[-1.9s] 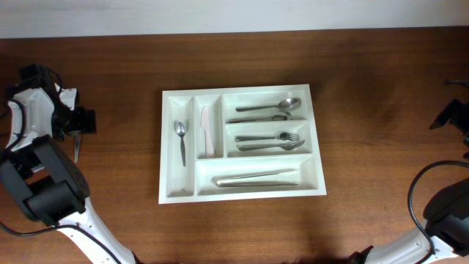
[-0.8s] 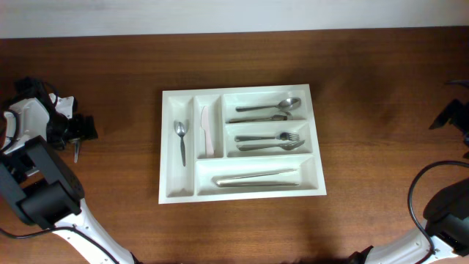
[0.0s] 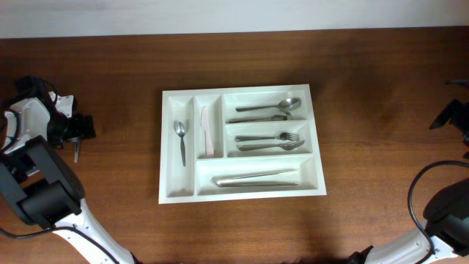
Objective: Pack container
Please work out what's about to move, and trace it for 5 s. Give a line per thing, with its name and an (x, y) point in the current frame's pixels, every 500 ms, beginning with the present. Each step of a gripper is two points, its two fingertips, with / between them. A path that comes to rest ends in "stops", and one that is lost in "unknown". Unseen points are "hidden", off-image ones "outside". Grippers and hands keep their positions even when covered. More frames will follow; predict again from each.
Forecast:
small metal teaspoon: (77, 139) (77, 139) (77, 139) (78, 139) (81, 136) (87, 128) (124, 120) (171, 120) (179, 129) (185, 134) (185, 134)
robot's left gripper: (63, 140)/(94, 135) (61, 141)/(92, 135) (65, 145)/(96, 140) (70, 144)/(91, 140) (79, 140)/(79, 140) (88, 135)/(88, 135) (137, 109)/(137, 109) (174, 121)/(174, 121) (179, 126)/(180, 126) (173, 127)/(186, 126) (143, 110)/(178, 106)

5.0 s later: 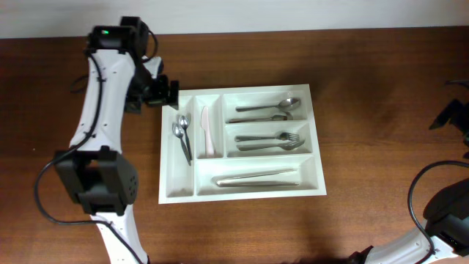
robot's left gripper: (143, 110)/(178, 106) (114, 105)/(158, 102) (85, 185)/(140, 185) (136, 195)/(170, 187) (139, 210)/(167, 191) (127, 174)/(163, 167) (126, 162)/(165, 164) (121, 163)/(161, 164) (126, 165)/(166, 169) (120, 167)/(161, 168) (120, 167)/(160, 168)

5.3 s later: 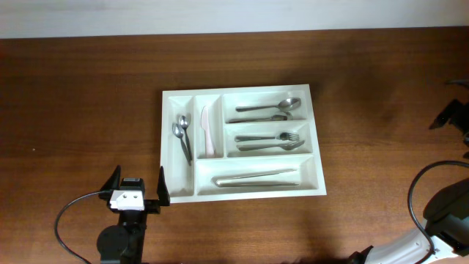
robot's right gripper: (432, 128)/(462, 155) (432, 128)/(462, 155) (446, 109)/outside outside (391, 130)/(442, 139) (377, 153)/(430, 152) (362, 149)/(411, 148) (350, 149)/(395, 148) (339, 153)/(380, 152) (332, 161)/(370, 160) (331, 161)/(370, 160)

